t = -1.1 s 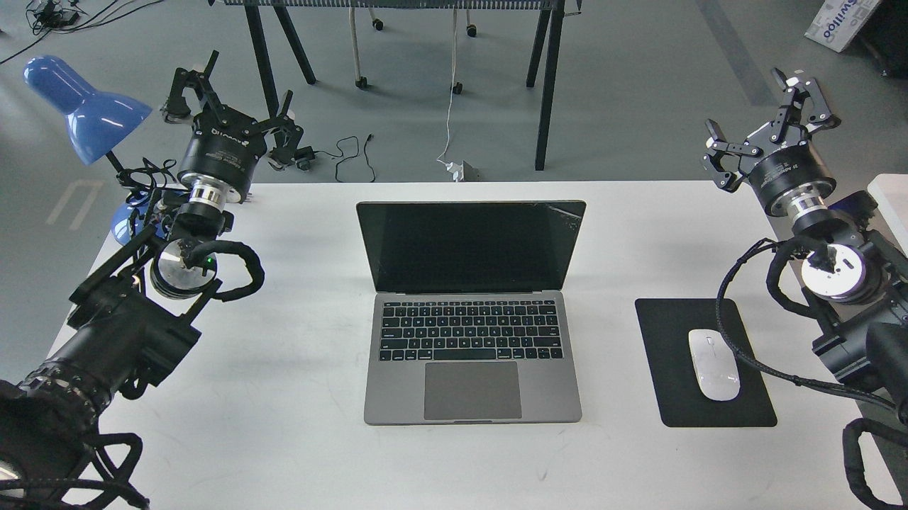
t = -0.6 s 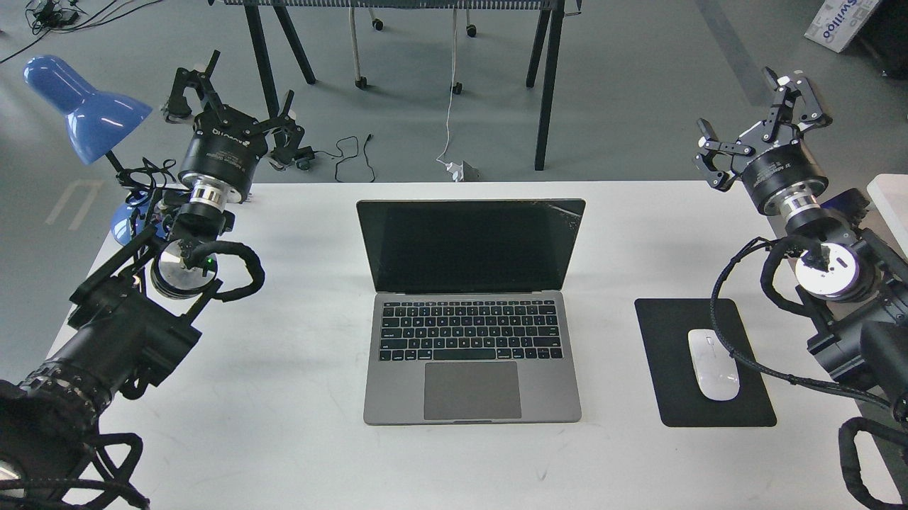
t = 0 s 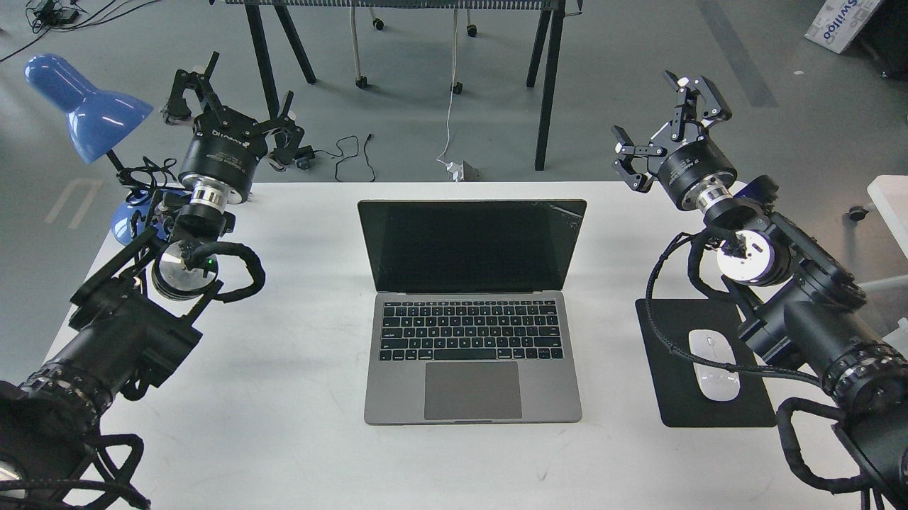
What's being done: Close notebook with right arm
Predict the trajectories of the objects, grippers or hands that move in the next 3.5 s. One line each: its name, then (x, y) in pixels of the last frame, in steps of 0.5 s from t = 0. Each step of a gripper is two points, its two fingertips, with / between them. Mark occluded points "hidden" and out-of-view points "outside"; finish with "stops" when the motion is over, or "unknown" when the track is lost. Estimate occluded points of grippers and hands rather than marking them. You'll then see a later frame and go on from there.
gray laptop: (471, 309) (472, 323) (472, 348) (472, 357) stops
robot's right gripper: (663, 75)/(615, 125) (587, 114)/(548, 168) (569, 188)/(541, 244) (543, 264)/(530, 318) (542, 297)/(540, 349) (550, 266)/(542, 319) (708, 68)/(648, 122) unknown

